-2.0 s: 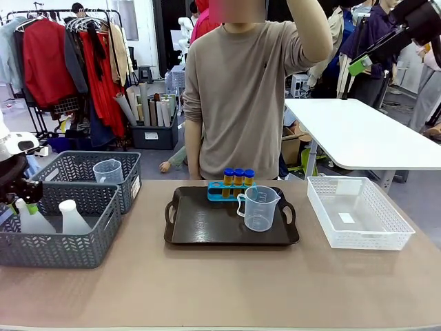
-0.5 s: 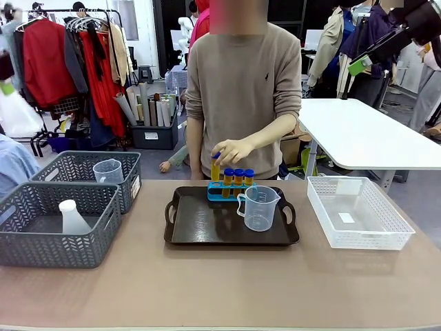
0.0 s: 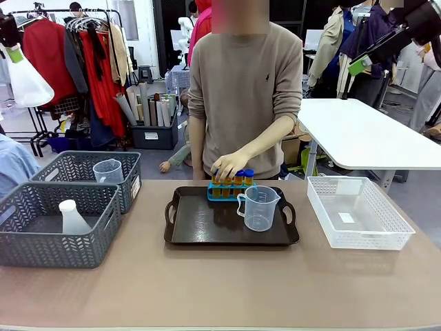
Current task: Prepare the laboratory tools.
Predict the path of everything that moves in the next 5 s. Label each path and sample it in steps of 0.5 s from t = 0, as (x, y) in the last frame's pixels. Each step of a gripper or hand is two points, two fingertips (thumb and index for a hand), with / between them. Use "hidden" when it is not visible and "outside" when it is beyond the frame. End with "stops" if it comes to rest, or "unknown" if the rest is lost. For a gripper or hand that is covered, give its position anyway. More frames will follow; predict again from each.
white conical flask: (29, 79) (28, 79) (68, 61) (121, 69) (165, 105) (175, 128) (185, 147) (196, 167) (204, 183) (209, 197) (210, 202)
left gripper: (17, 61)/(21, 57) (17, 62)/(21, 57) (52, 44)/(56, 40) (106, 52)/(112, 48) (152, 89)/(158, 85) (164, 112)/(170, 109) (176, 133)/(182, 129) (189, 153)/(194, 149) (198, 171)/(203, 167) (203, 186)/(208, 182) (205, 191)/(209, 187)
hand on the left: (204, 185)/(200, 193) (207, 183)/(203, 192) (208, 183)/(204, 191) (207, 182)/(203, 190) (201, 174)/(201, 180) outside outside outside outside outside outside
hand on the right: (220, 171)/(212, 173) (243, 142)/(254, 150) (272, 154)/(278, 159) (283, 162)/(287, 166) (279, 173)/(283, 179) outside outside outside outside outside outside

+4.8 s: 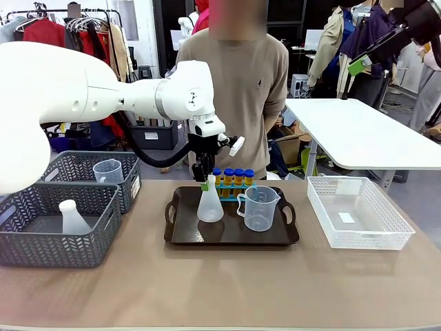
white conical flask: (210, 201) (210, 203) (209, 205) (209, 208) stops
left gripper: (205, 190)/(209, 186) (205, 193)/(209, 188) (203, 193)/(209, 188) (202, 192)/(209, 187) (200, 192)/(209, 186) (200, 188)/(209, 183) (201, 185)/(209, 180) (198, 173)/(205, 169) (189, 148)/(195, 145) (176, 117)/(182, 113) (162, 94)/(167, 89)

